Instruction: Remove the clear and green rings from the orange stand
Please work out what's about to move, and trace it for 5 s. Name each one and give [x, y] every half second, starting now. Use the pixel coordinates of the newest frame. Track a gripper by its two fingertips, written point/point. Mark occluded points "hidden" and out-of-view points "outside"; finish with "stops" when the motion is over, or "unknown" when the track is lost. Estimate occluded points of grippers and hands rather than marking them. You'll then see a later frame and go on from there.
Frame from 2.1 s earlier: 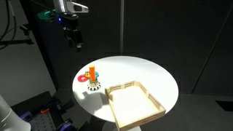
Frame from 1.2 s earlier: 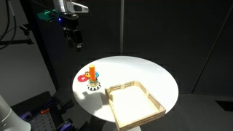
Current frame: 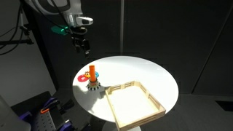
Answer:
gripper: [86, 58]/[79, 54] [86, 60]/[78, 57] [85, 65]/[78, 61] [86, 73]/[79, 68] [91, 76]/[84, 72] [92, 77]/[85, 72] [95, 77]/[87, 74] [95, 81]/[88, 76] [97, 82]/[90, 78] stops

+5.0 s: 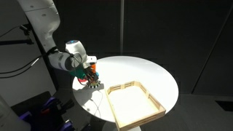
orange stand with striped base: [94, 78] [95, 77] [96, 77] [99, 76] stops
clear ring: [94, 80] [94, 77] [96, 72] [97, 66] [98, 63] [97, 60] [97, 59] [96, 59] [94, 65] [97, 80] [114, 80]
green ring: [94, 81] [94, 78] [96, 73] [97, 68] [98, 64] [97, 61] [97, 59] [96, 60] [94, 66] [96, 83] [97, 94]
gripper: [97, 82]/[90, 79] [97, 81]/[90, 77] [99, 75]/[93, 72] [102, 69]/[95, 66] [102, 65]/[95, 62] [102, 62]/[95, 59] [101, 61]/[94, 58] [100, 61]/[93, 58] [97, 68]/[91, 64] [96, 72]/[90, 67] [95, 77]/[90, 71]

